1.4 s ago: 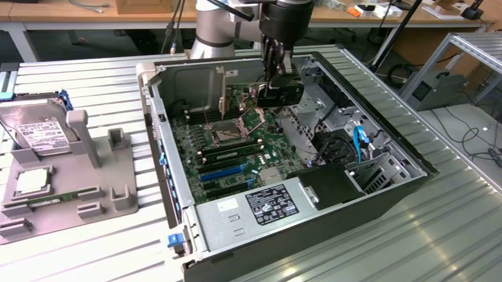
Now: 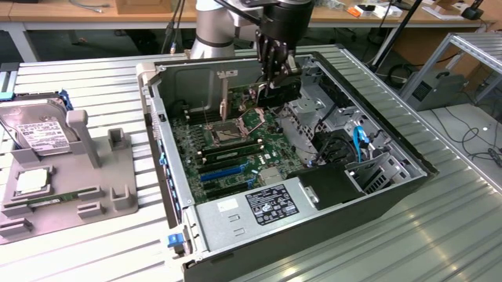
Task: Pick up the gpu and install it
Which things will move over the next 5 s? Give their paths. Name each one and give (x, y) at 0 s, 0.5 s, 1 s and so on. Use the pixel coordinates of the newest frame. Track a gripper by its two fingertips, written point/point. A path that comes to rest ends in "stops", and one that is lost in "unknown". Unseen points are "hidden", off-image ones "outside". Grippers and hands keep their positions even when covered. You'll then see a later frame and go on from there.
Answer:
graphics card: (263, 96) (263, 96) (263, 96) (263, 96) (259, 97) (255, 97) (252, 98) stops
gripper: (266, 88)/(270, 93) (266, 87)/(270, 93) (265, 87)/(270, 93) (265, 87)/(269, 93) (264, 87)/(269, 93) (255, 89)/(259, 94) (255, 89)/(259, 95) (254, 87)/(257, 93) (254, 88)/(258, 94) stops

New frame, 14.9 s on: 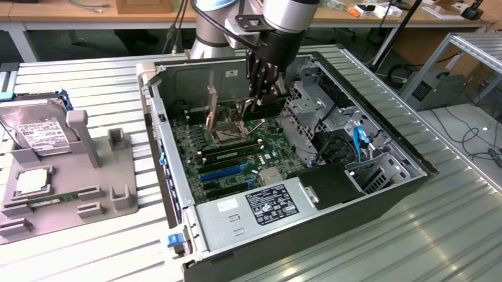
graphics card: (251, 111) (251, 112) (251, 112) (251, 113) (252, 115) (252, 117) (253, 119) (253, 121) (254, 123) (254, 125) (252, 128)
gripper: (252, 103)/(255, 109) (252, 103)/(255, 109) (252, 103)/(255, 110) (252, 104)/(255, 110) (252, 105)/(256, 111) (254, 107)/(257, 114) (255, 109)/(258, 116) (256, 111)/(259, 117) (256, 113)/(260, 119) (257, 115)/(260, 121) (254, 118)/(258, 125)

